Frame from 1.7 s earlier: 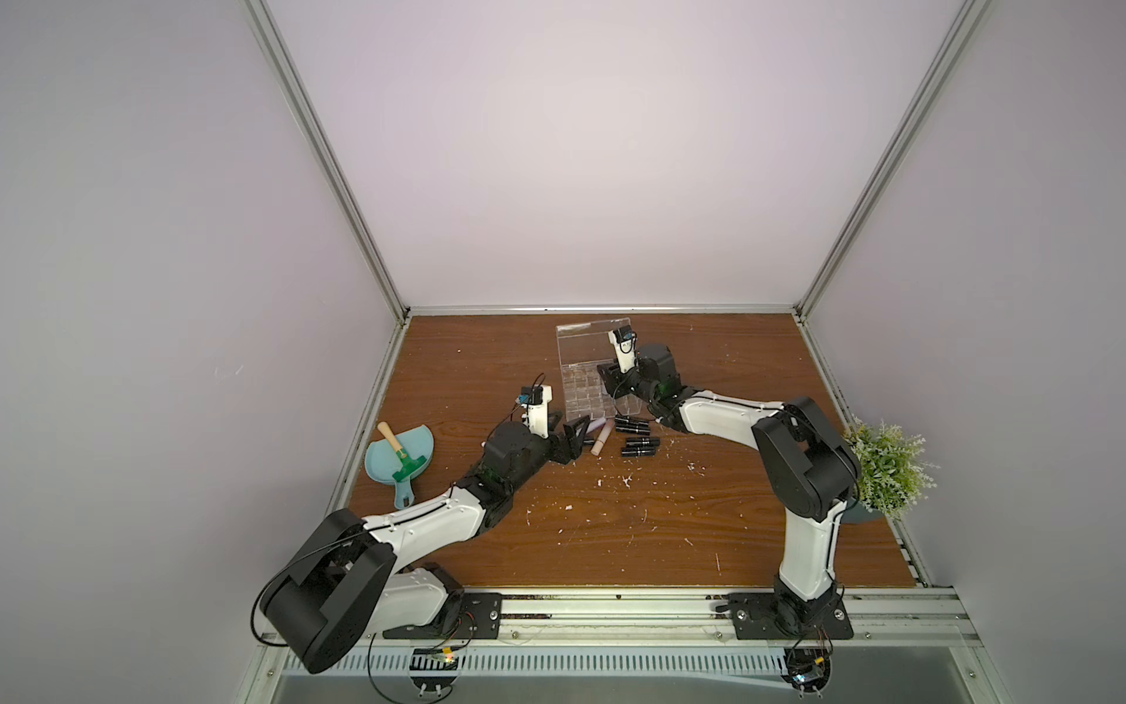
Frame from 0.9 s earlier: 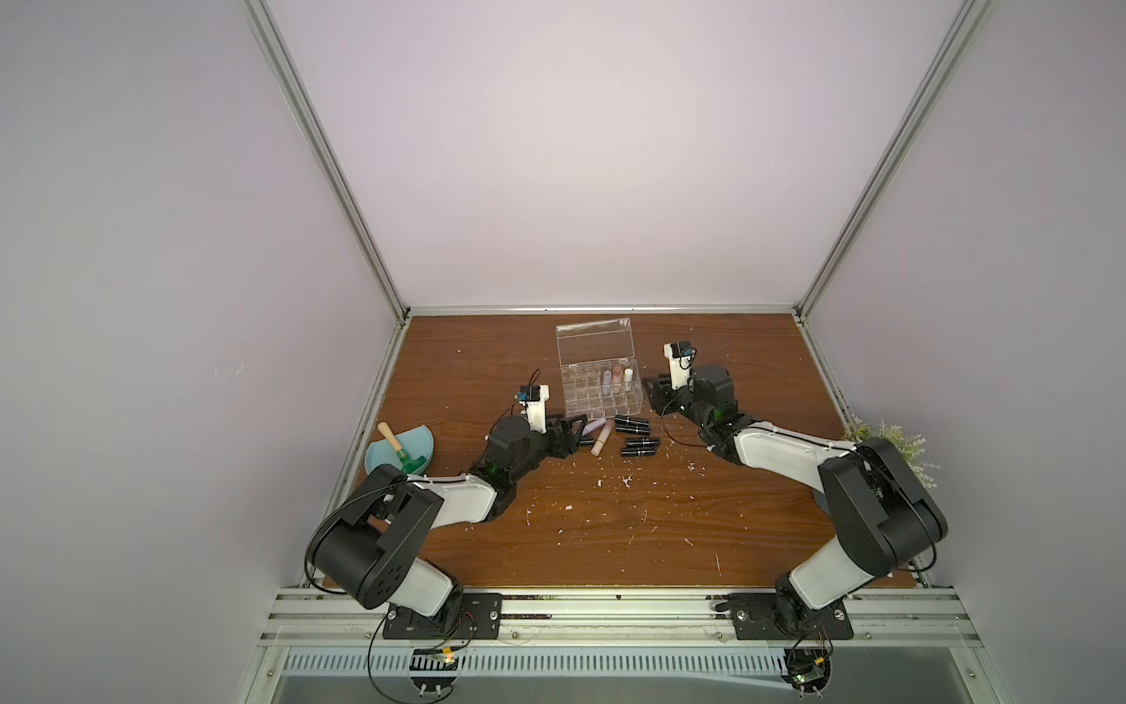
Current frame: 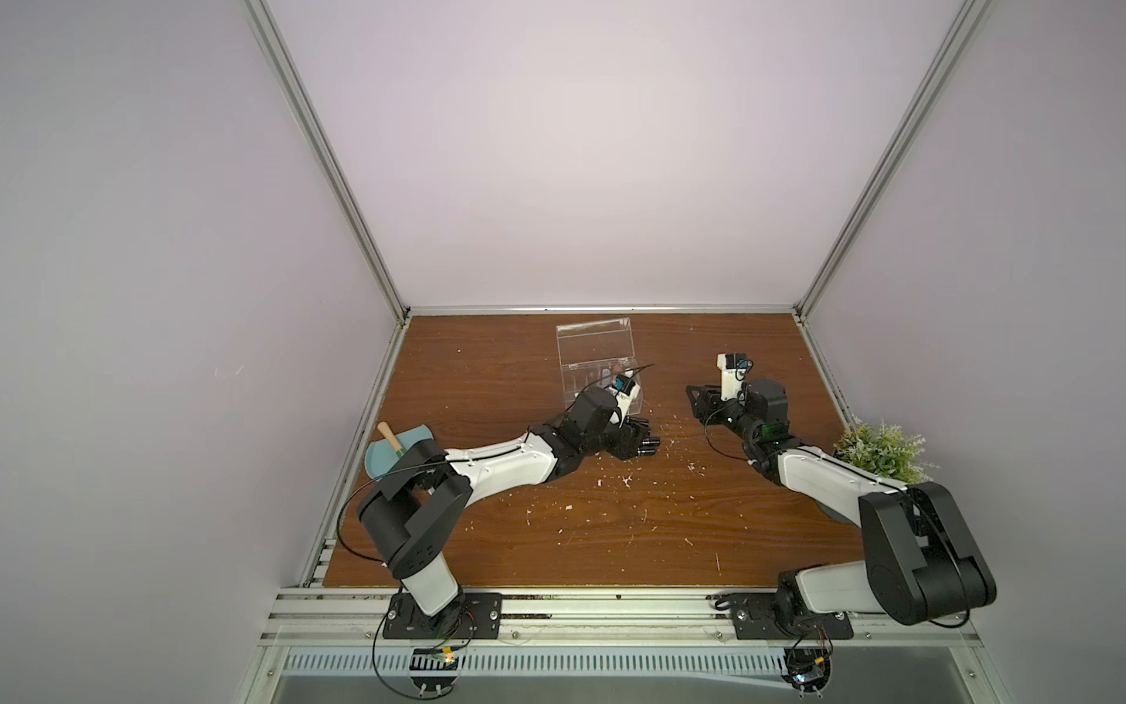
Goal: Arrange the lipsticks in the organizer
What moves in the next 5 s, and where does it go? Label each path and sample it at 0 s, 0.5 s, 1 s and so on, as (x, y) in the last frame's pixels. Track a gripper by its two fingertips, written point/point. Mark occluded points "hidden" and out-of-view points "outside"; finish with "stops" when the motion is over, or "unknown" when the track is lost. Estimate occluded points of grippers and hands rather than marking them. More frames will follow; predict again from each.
robot's left gripper: (625, 420)/(647, 432) (622, 448)/(642, 463) (624, 449)/(644, 464) (619, 450)/(638, 466) (627, 451)/(646, 467) (630, 458)/(647, 472) (633, 461)/(646, 471) (636, 468)/(646, 476) (634, 454)/(654, 470) (649, 459)/(669, 477) (645, 467)/(661, 480)

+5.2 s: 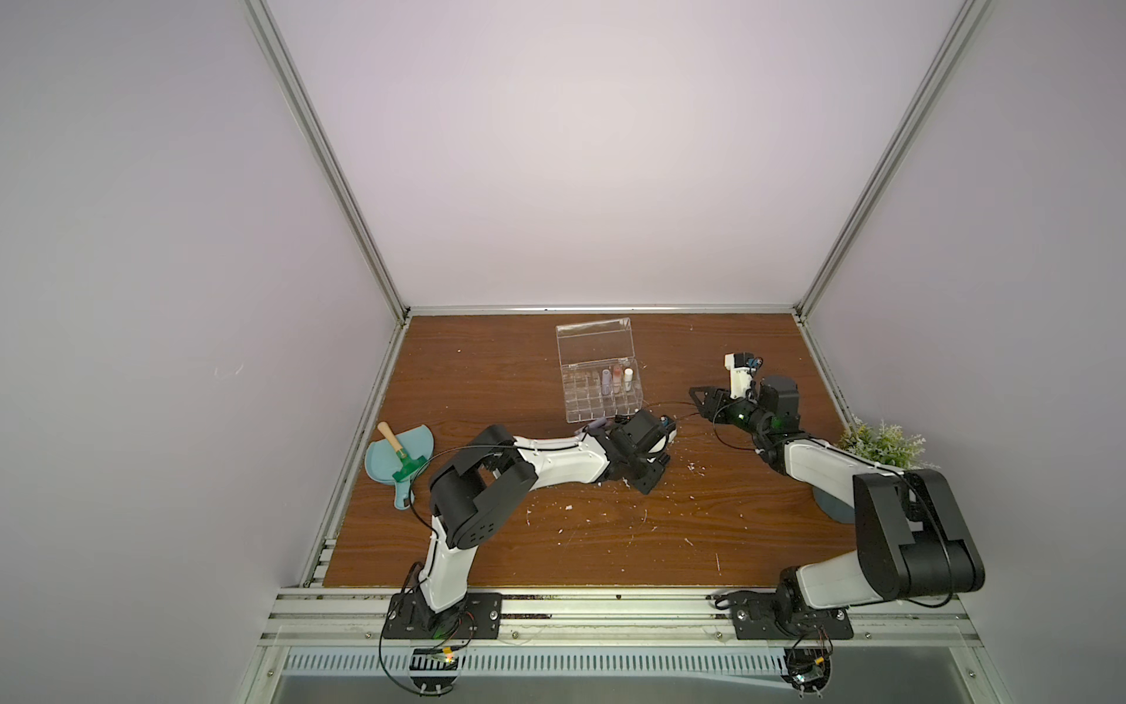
black lipstick: hidden hidden hidden (621, 431) (614, 429) (612, 429) (606, 426) (607, 390) (602, 377) (594, 380) (593, 375)
robot's left gripper: (647, 467)/(660, 478) (652, 470)/(659, 476) (636, 453)/(643, 459) (621, 441)/(628, 445) (611, 440)/(617, 445) (610, 438)/(617, 442) (592, 435)/(615, 447) (566, 428)/(592, 438) (545, 424)/(571, 430) stops
robot's right gripper: (691, 389)/(704, 389) (690, 389)/(704, 390) (682, 383)/(694, 382) (644, 399)/(642, 395) (630, 422)/(626, 413) (623, 426)/(621, 422) (619, 421)/(619, 418) (615, 373)/(618, 370) (594, 366)/(600, 363) (595, 368)/(602, 364) (591, 360)/(597, 356)

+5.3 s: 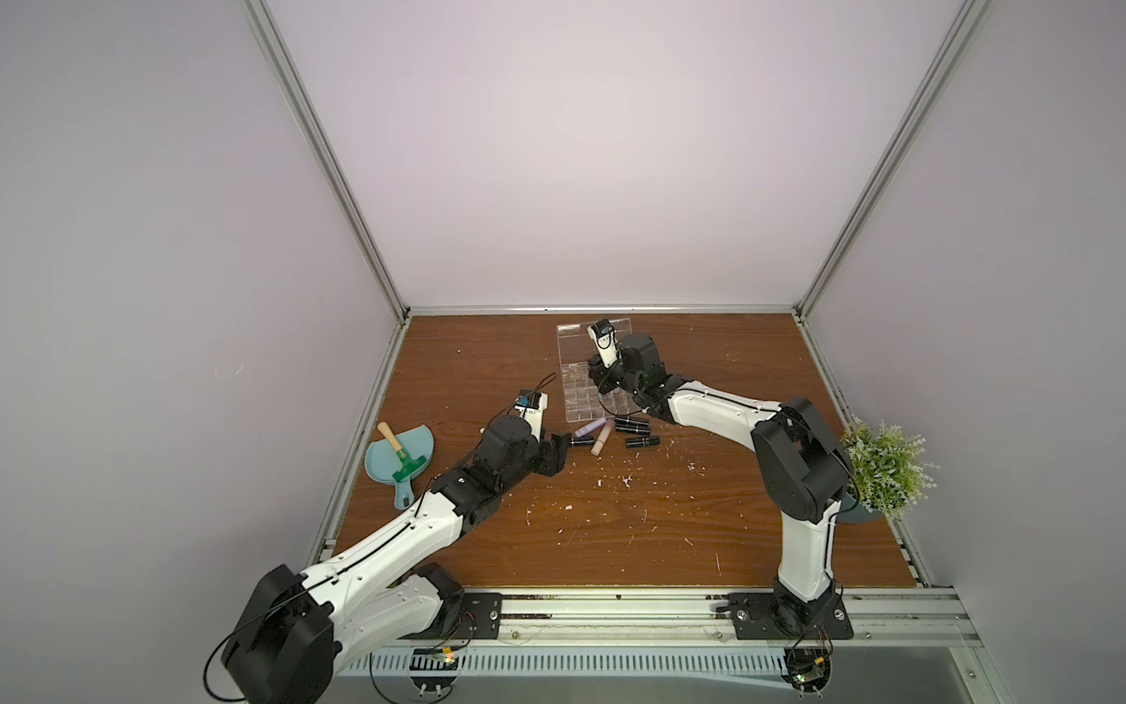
robot's left gripper: (544, 430)/(570, 436) (544, 430)/(570, 436) (544, 430)/(570, 436) (549, 440)/(575, 447) (552, 433)/(582, 444) (555, 436)/(582, 449) (564, 428)/(588, 440) (564, 437)/(586, 448) (566, 446)/(583, 454) (568, 451)/(581, 457) (575, 445)/(584, 449)
robot's right gripper: (590, 359)/(597, 355) (591, 362)/(597, 358) (587, 370)/(604, 360) (614, 374)/(636, 362) (647, 390)/(671, 380) stops

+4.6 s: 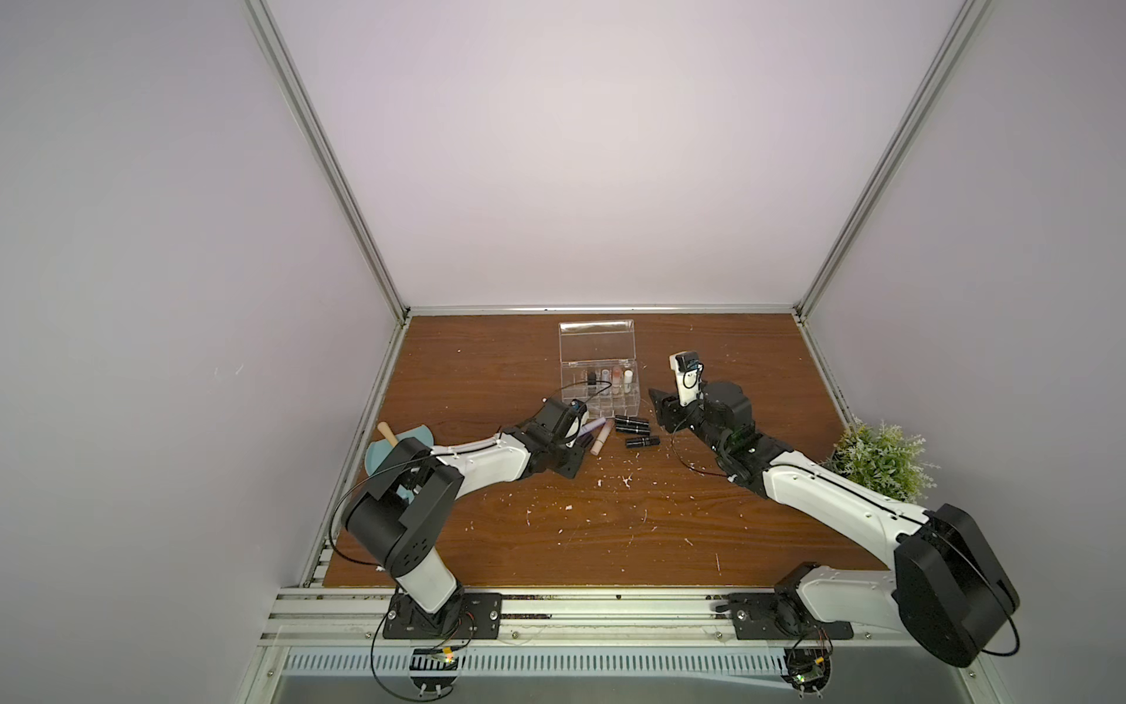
black lipstick: hidden (581, 440) (581, 440) hidden hidden (589, 436) (597, 434) (600, 433) (600, 433) (599, 433) (593, 417)
robot's left gripper: (569, 453)/(580, 459) (572, 440)/(589, 448) (568, 448)/(590, 458) (570, 451)/(586, 459) (576, 453)/(583, 457) (582, 436)/(590, 440) (593, 447)/(599, 451) (594, 443)/(601, 448) (594, 443)/(601, 448) (595, 442)/(602, 447) (568, 430)/(597, 443)
robot's right gripper: (650, 391)/(673, 381) (647, 392)/(670, 382) (649, 392)/(671, 382) (651, 391)/(673, 381) (651, 391)/(673, 382) (636, 388)/(660, 374) (620, 412)/(624, 403) (613, 424)/(611, 417) (609, 429)/(607, 424) (604, 425)/(603, 424) (597, 402)/(598, 400)

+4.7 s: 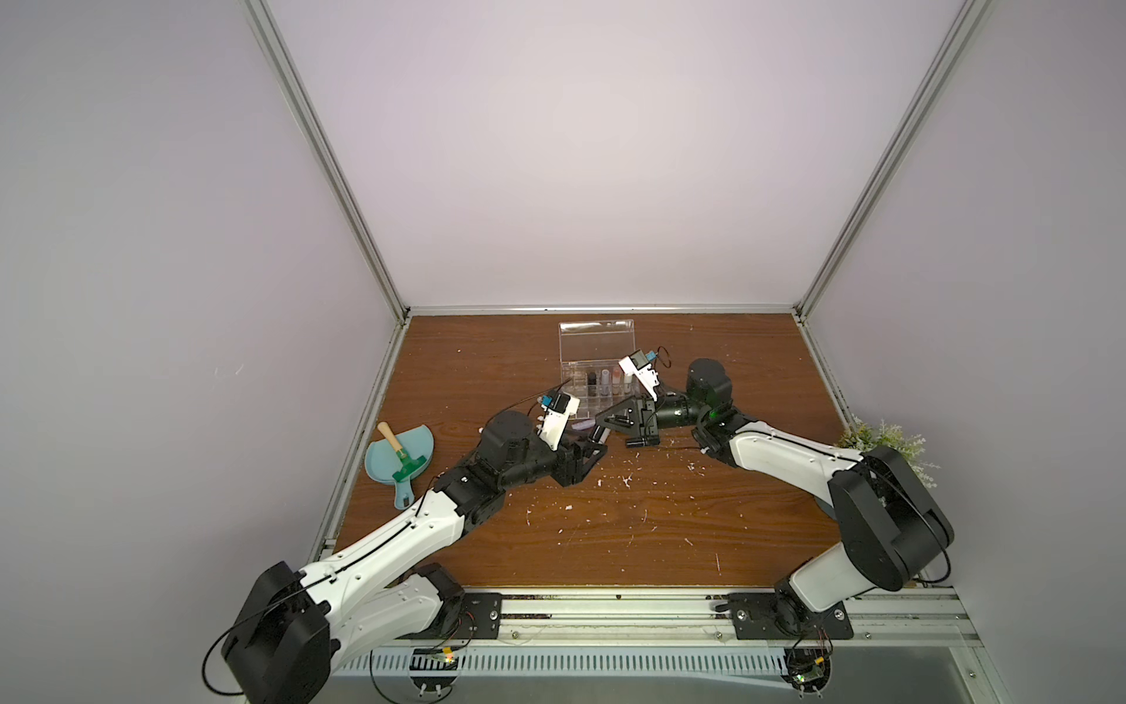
black lipstick: (598, 433) (589, 407) (580, 380) (577, 378) hidden hidden hidden (581, 375) stops
robot's left gripper: (588, 436)/(606, 450) (559, 428)/(589, 439) (550, 431)/(580, 439) stops
robot's right gripper: (602, 424)/(601, 422) (597, 381)/(600, 378) (579, 364)/(584, 361) (575, 365)/(581, 361) (577, 357)/(583, 353) (574, 363)/(582, 358) (581, 376)/(595, 366) (606, 389)/(621, 380) (628, 389)/(642, 383) (627, 390)/(642, 385) (636, 388)/(651, 383)

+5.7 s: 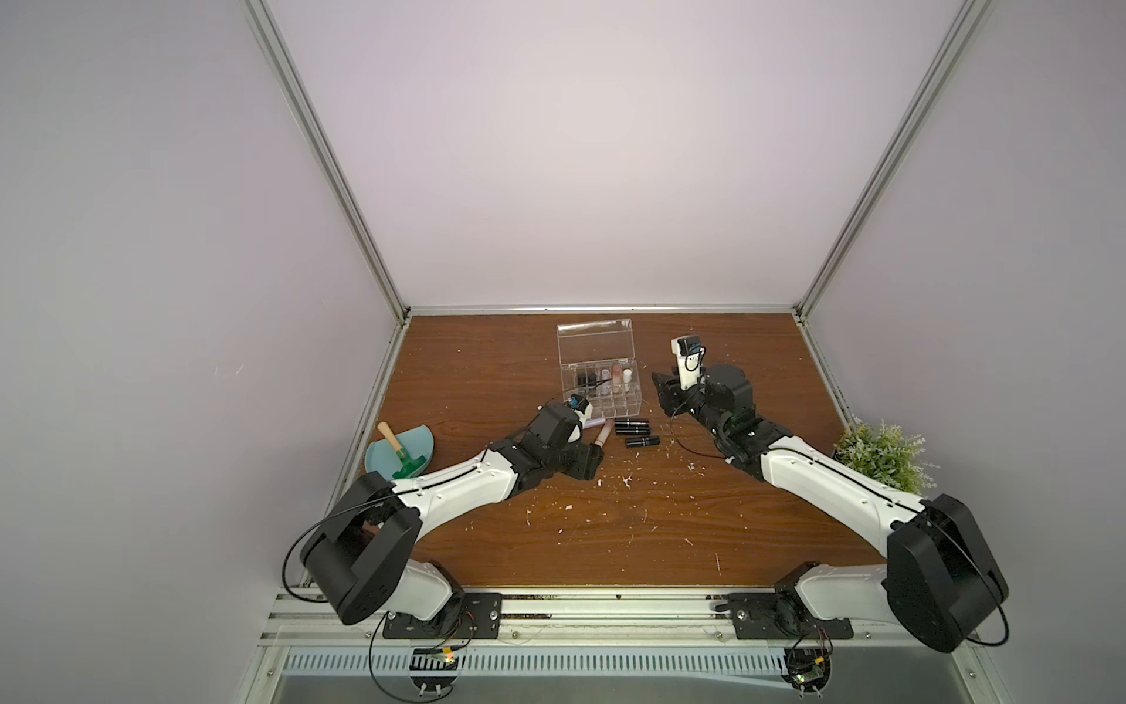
pink lip gloss tube: (602, 436) (602, 436) (602, 436) (601, 436) (599, 433) (594, 421) (590, 416) (590, 417) (590, 417) (589, 412) (595, 398)
robot's left gripper: (576, 447)/(602, 456) (586, 444)/(609, 454) (591, 440)/(609, 448) (592, 446)/(602, 450) (594, 444)/(602, 447) (585, 436)/(592, 439) (585, 433)/(591, 437) (586, 433)/(592, 436) (586, 433)/(593, 437) (569, 428)/(598, 441) (553, 425)/(587, 434)
robot's right gripper: (653, 375)/(672, 368) (658, 375)/(676, 370) (659, 375)/(677, 370) (659, 376)/(678, 370) (655, 379)/(675, 372) (623, 397)/(639, 384) (605, 407)/(608, 402) (600, 404)/(601, 400) (598, 402)/(598, 400) (596, 390)/(597, 389) (598, 376)/(602, 374)

